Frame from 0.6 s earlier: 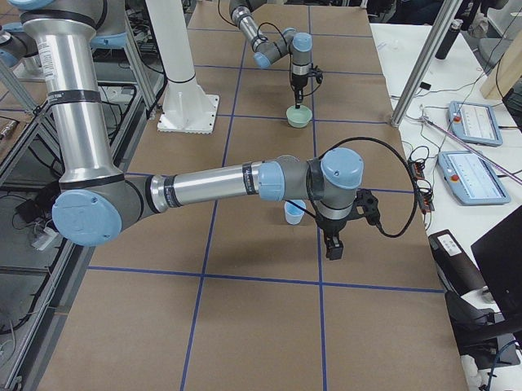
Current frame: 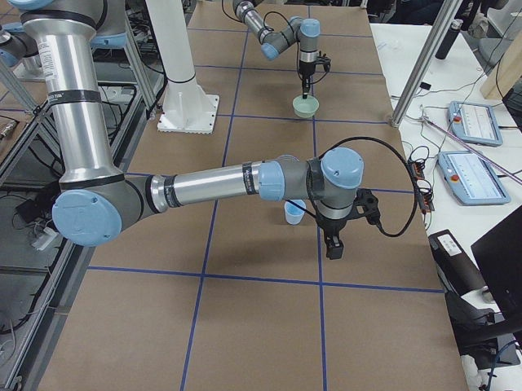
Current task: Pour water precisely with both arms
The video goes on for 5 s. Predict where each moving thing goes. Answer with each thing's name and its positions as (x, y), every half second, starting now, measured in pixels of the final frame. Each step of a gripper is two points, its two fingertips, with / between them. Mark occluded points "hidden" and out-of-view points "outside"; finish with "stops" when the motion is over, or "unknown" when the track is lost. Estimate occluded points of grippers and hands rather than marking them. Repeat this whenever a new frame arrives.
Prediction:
light green bowl: (306, 107) (303, 85) (300, 62) (297, 50) (294, 48) (291, 45) stops
robot's left gripper: (303, 99)/(303, 99) (305, 79)/(305, 79) (302, 56)/(302, 56) (296, 37)/(296, 38) (292, 36)/(292, 36) (293, 35)/(292, 37) (300, 24)/(295, 30) (305, 6)/(301, 11) outside outside outside
robot's right gripper: (322, 226)/(330, 254) (321, 227)/(328, 255) (320, 228)/(328, 256) (320, 228)/(327, 257) (320, 228)/(328, 257) (320, 228)/(328, 257) (320, 230)/(328, 259) (320, 230)/(327, 259) (320, 231)/(325, 260) (316, 235)/(320, 264) (314, 237)/(317, 266)

